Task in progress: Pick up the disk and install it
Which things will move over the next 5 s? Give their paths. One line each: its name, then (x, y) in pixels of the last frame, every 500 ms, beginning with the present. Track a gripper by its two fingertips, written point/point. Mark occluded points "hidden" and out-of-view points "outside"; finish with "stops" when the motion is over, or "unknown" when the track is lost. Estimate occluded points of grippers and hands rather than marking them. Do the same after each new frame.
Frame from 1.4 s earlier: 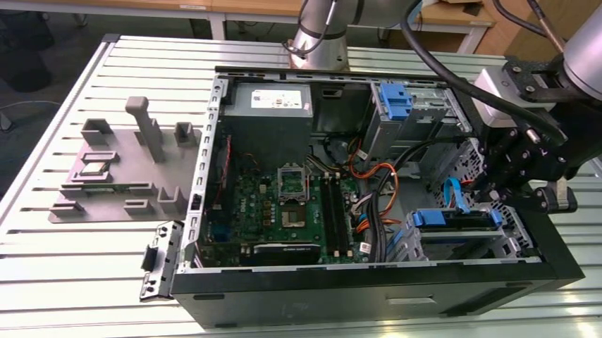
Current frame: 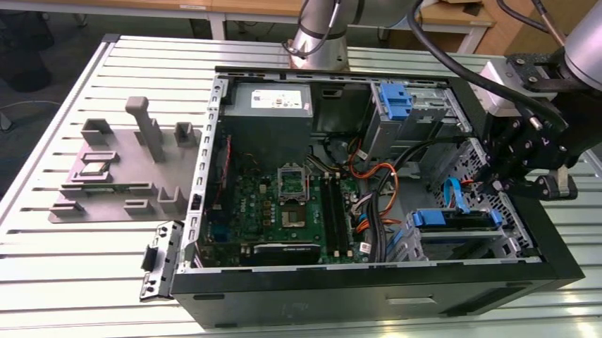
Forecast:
gripper: (487, 179)/(492, 189) (490, 178)/(494, 187) (494, 178)/(498, 187) (498, 178)/(503, 187) (501, 178)/(506, 188) (502, 179)/(507, 189) (502, 182)/(507, 191) (499, 183)/(504, 192) (496, 184)/(500, 193) (491, 184)/(496, 194) (488, 185)/(492, 195)

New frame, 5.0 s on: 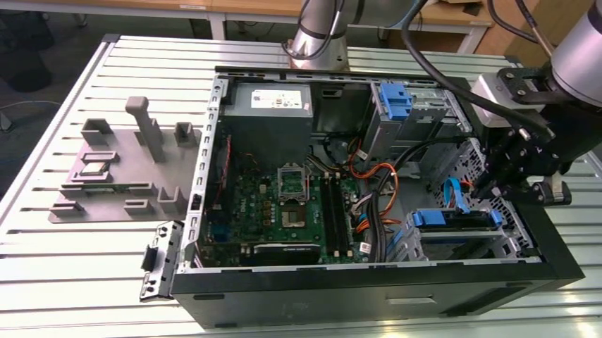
gripper: (488, 185)/(492, 195) (486, 188)/(490, 197) (486, 191)/(490, 200) (486, 192)/(490, 202) (486, 192)/(490, 202) (487, 195)/(491, 205) stops

